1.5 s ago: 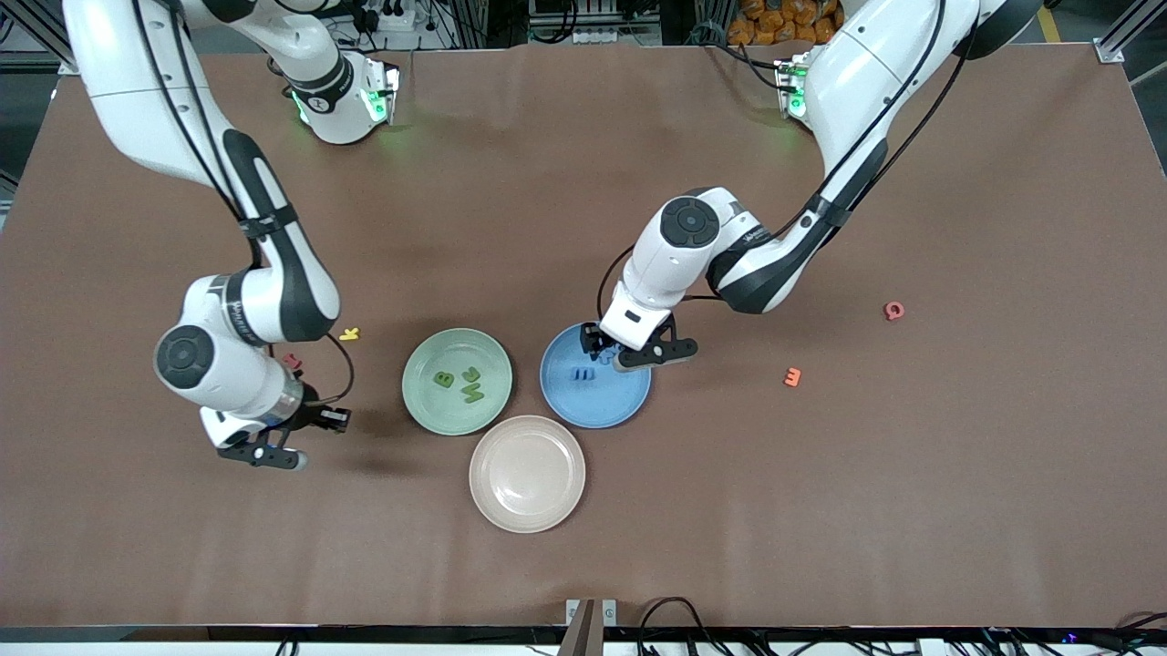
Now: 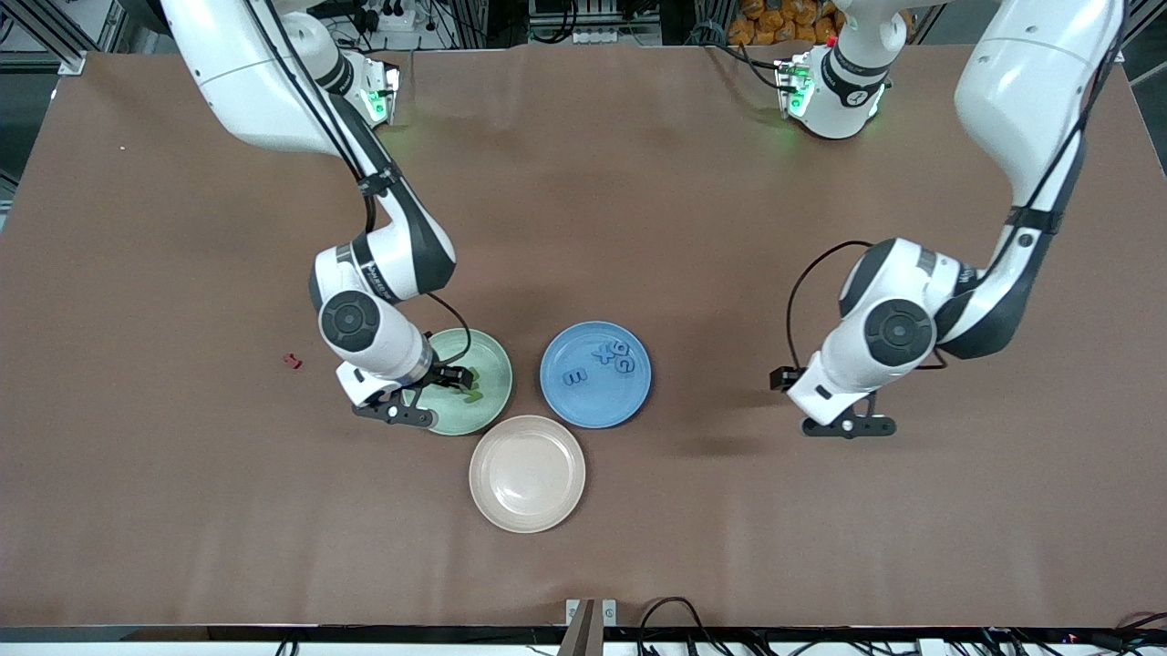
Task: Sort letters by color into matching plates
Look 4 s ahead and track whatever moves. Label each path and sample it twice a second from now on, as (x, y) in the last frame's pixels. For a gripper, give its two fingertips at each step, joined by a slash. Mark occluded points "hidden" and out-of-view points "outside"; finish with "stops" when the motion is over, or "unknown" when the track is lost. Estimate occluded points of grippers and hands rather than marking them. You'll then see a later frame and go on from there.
robot's left gripper: (786, 388)/(840, 386) (836, 359)/(894, 358) (844, 343)/(903, 346) (887, 319)/(951, 321) (944, 285)/(1016, 286) (950, 258)/(1024, 263) stops
robot's right gripper: (416, 378)/(459, 385) (298, 404)/(349, 410) (200, 413)/(253, 418) (133, 373)/(193, 379) (59, 280)/(129, 288) (16, 219)/(94, 227) (10, 225)/(88, 234) stops

